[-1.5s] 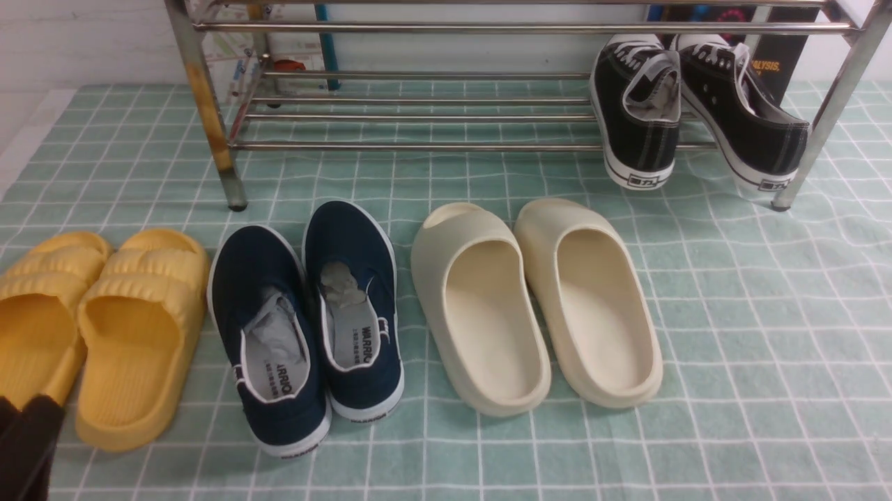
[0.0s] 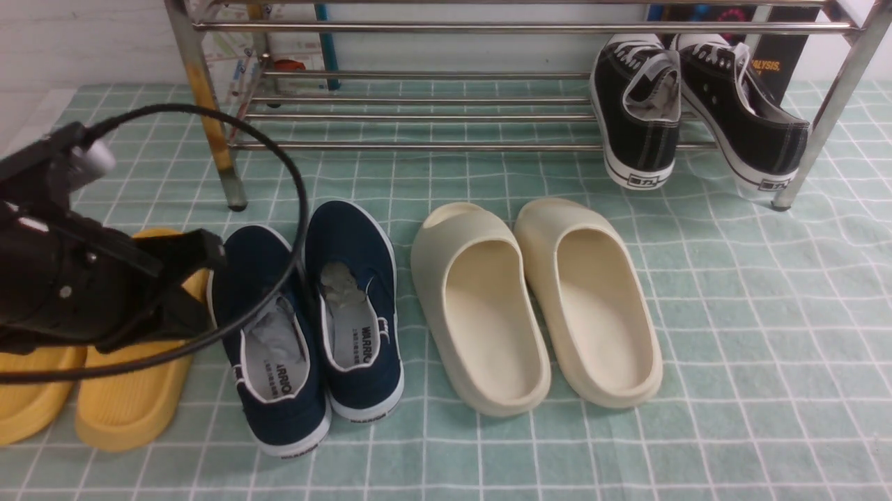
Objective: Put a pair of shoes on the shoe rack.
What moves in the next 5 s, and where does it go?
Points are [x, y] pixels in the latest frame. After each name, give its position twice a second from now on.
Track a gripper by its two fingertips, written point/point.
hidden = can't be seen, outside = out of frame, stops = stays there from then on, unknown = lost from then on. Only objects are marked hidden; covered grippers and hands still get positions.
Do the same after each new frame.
navy canvas shoe: [269, 337] [270, 336] [277, 300] [300, 214] [320, 143] [325, 112] [334, 104] [363, 100] [364, 83] [363, 95] [362, 100]
robot's left gripper: [205, 321]/[205, 321] [225, 357]/[269, 339] [254, 360]/[256, 360] [268, 218]/[270, 217] [301, 129]/[303, 129] [305, 119]/[307, 119] [313, 115]/[315, 115] [346, 112]/[347, 112] [343, 82]/[351, 80] [327, 81]/[363, 69] [300, 131]/[325, 126]

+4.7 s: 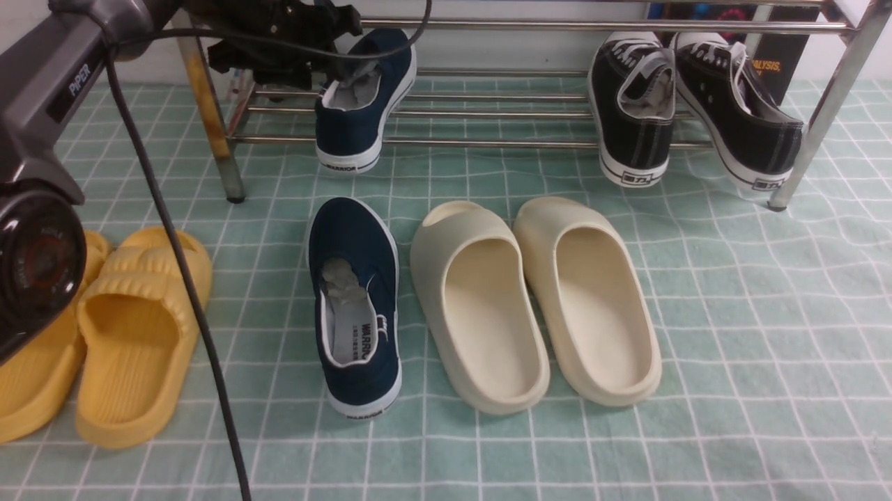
navy canvas shoe: [355, 305] [354, 305] [353, 305] [358, 287] [384, 201] [428, 135] [447, 100] [452, 88] [452, 92] [452, 100] [452, 100]
robot's left gripper: [325, 75]/[354, 65] [284, 131]/[311, 126] [311, 302]/[345, 297] [327, 327]/[328, 327] [351, 198]/[352, 198] [416, 123]/[417, 122] [434, 109]/[435, 109] [440, 88]/[443, 87] [426, 81]/[460, 68] [405, 67]/[405, 67] [211, 73]/[211, 73]

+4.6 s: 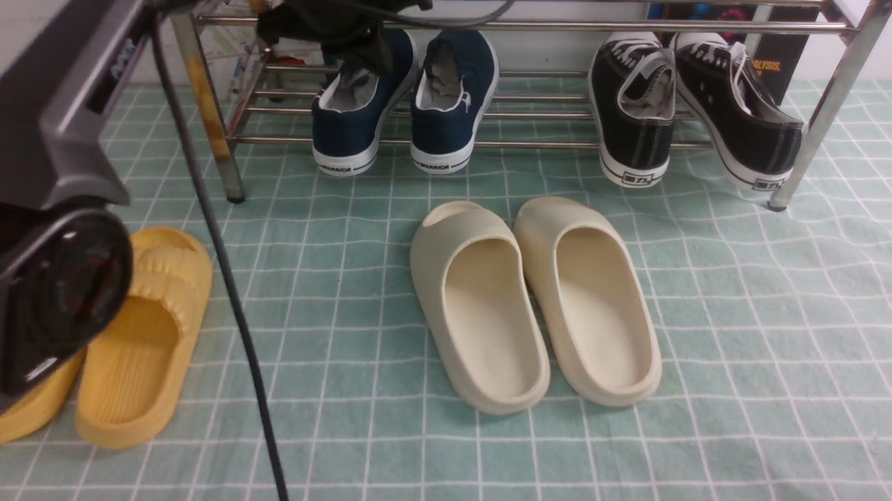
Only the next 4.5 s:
robot's left gripper: [397, 52]/[397, 52] [130, 106]/[130, 106] [31, 305]/[31, 305] [54, 386]/[54, 386] [76, 481]/[76, 481] outside stops

